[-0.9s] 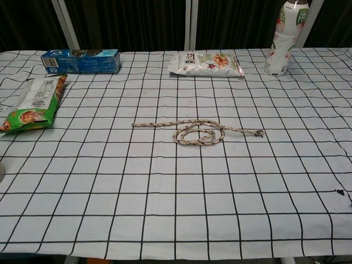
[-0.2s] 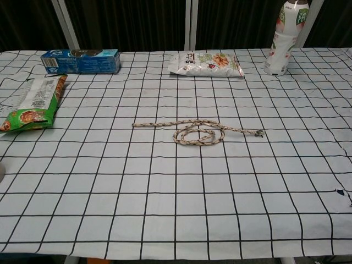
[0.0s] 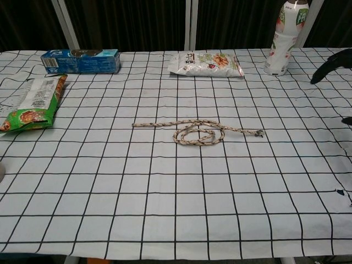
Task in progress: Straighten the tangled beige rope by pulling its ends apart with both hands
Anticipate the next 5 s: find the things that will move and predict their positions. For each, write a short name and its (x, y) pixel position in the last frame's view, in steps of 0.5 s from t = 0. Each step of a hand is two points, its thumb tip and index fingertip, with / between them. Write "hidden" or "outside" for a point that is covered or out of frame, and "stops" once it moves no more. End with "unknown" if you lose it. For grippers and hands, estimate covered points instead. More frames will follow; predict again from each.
beige braided rope: (197, 133) (197, 133) (197, 133) (197, 132) (198, 131) (205, 126) (207, 125) stops
left hand: outside outside outside outside outside (93, 96)/(107, 74) (142, 111)/(151, 98) (154, 125)/(160, 114) (153, 129)/(156, 121) (154, 128)/(155, 123) (150, 123)/(150, 119)
right hand: (343, 121)/(312, 82) (256, 127)/(247, 117) (249, 135)/(243, 128) (247, 132)/(243, 128) (253, 116)/(249, 114) (269, 97)/(265, 96) (275, 92)/(271, 91) (274, 95)/(270, 94) (274, 98)/(270, 96) (274, 99)/(271, 97) (278, 98)/(274, 96)

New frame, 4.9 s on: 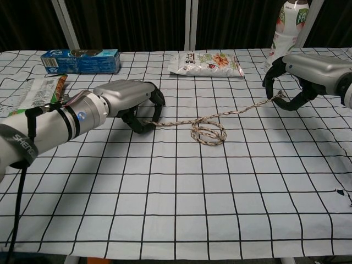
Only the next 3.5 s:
beige braided rope: (208, 125) (207, 119) (205, 118) (209, 119) (213, 116) (213, 118) (212, 122) (211, 123)
left hand: (153, 126)/(154, 122) (135, 109)/(136, 106) (86, 113)/(87, 109) (73, 119)/(74, 115) (70, 121)/(71, 116) (67, 124)/(68, 119) (55, 116)/(65, 94) outside
right hand: (274, 100)/(270, 98) (296, 90)/(291, 89) outside outside outside outside outside outside

